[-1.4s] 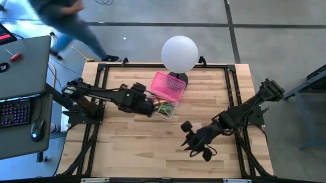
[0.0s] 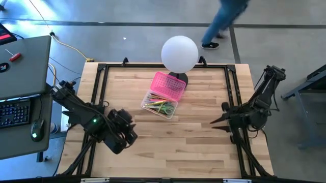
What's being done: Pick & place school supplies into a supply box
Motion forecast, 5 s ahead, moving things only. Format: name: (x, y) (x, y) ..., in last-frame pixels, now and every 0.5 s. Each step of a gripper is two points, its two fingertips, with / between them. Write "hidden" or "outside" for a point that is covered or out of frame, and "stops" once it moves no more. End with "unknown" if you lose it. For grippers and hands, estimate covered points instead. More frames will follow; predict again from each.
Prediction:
robot's left gripper: (133, 120)/(136, 124) (141, 137)/(143, 140) (145, 141)/(148, 144) (150, 121)/(153, 126) (154, 104)/(157, 108) (157, 106)/(159, 110) (161, 111)/(164, 115) (161, 111)/(163, 115) (156, 102)/(159, 106) (152, 100)/(155, 104) (154, 92)/(156, 96)

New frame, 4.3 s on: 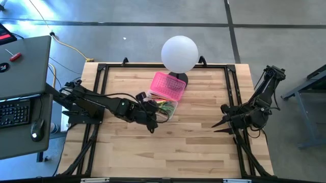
clear supply box with pink lid: (164, 95) (164, 95) (164, 95) (164, 95) (164, 95) (164, 95) (163, 95) (162, 96) (159, 97) stops
robot's left gripper: (156, 106)/(158, 110) (148, 98)/(151, 102) (156, 81)/(159, 84) (147, 69)/(150, 70) (147, 73)/(150, 75) (147, 72)/(147, 73) (153, 72)/(153, 72) (155, 72)/(155, 72) (156, 72)/(156, 72) (158, 78)/(158, 78) (153, 81)/(154, 82)
robot's right gripper: (214, 131)/(213, 128) (214, 131)/(213, 128) (205, 109)/(206, 106) (193, 92)/(195, 91) (189, 89)/(191, 88) (190, 88)/(190, 87) (184, 86)/(184, 86) (182, 88)/(182, 88) (180, 92)/(180, 92) (180, 95)/(180, 95) (183, 88)/(183, 88)

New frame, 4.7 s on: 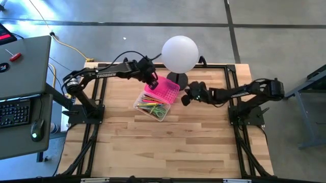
clear supply box with pink lid: (157, 98) (157, 98) (157, 98) (157, 98) (158, 97) (158, 97) (157, 97) (156, 99) (155, 101) (154, 103) (156, 105)
robot's left gripper: (155, 80)/(155, 81) (152, 81)/(153, 83) (148, 99)/(148, 100) (143, 121)/(143, 121) (143, 116)/(143, 116) (145, 112)/(145, 112) (144, 113)/(144, 114) (146, 112)/(146, 112) (146, 117)/(146, 117) (143, 107)/(143, 108) (142, 102)/(143, 102)
robot's right gripper: (184, 90)/(184, 90) (181, 86)/(181, 86) (186, 84)/(186, 84) (186, 80)/(186, 80) (180, 83)/(180, 83) (177, 87)/(178, 87) (176, 90)/(176, 90) (172, 99)/(172, 99) (172, 103)/(172, 103) (165, 104)/(165, 104) (160, 110)/(160, 110)

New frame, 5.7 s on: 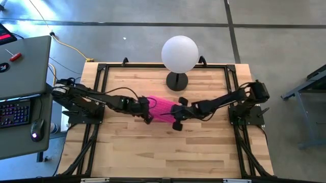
clear supply box with pink lid: (161, 109) (166, 111) stops
robot's left gripper: (149, 112)/(149, 112) (154, 113)/(154, 113) (155, 112)/(155, 112) (155, 114)/(156, 114) (154, 110)/(154, 110) (137, 96)/(138, 97) (129, 114)/(129, 115) (123, 108)/(123, 109) (127, 111)/(127, 112) (129, 106)/(129, 107) (132, 111)/(132, 112)
robot's right gripper: (171, 114)/(171, 114) (182, 110)/(182, 110) (180, 111)/(180, 111) (182, 108)/(182, 108) (181, 109)/(181, 109) (192, 106)/(192, 106) (208, 108)/(208, 108) (210, 109)/(210, 109) (207, 106)/(207, 106) (207, 100)/(207, 100) (207, 100)/(207, 100)

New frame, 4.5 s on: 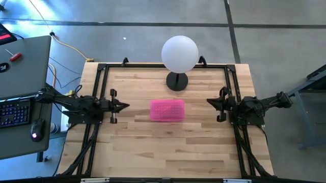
robot's left gripper: (129, 106)/(129, 107) (132, 111)/(132, 112) stops

